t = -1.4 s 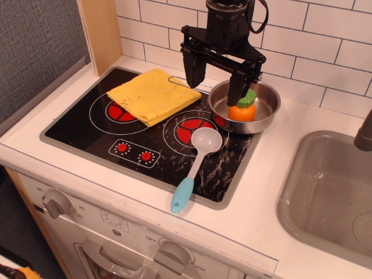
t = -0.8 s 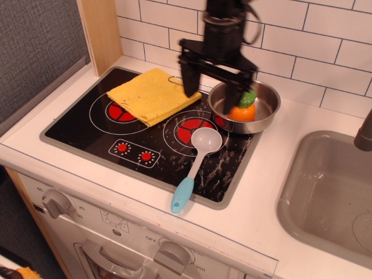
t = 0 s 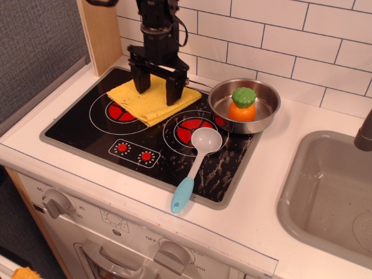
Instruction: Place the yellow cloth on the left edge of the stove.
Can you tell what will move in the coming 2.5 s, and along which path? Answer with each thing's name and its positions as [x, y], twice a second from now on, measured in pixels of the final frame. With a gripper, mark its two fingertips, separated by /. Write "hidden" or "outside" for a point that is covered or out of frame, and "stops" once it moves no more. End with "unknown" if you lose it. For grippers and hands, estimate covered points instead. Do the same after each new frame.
yellow cloth: [153, 96] [154, 97] [128, 110] [97, 121] [86, 133] [83, 138]
black robot gripper: [142, 93]/[171, 105] [144, 94]/[171, 106] [117, 108]/[146, 120] [84, 119]/[115, 130] [72, 131]/[104, 142] [69, 117]/[103, 130]

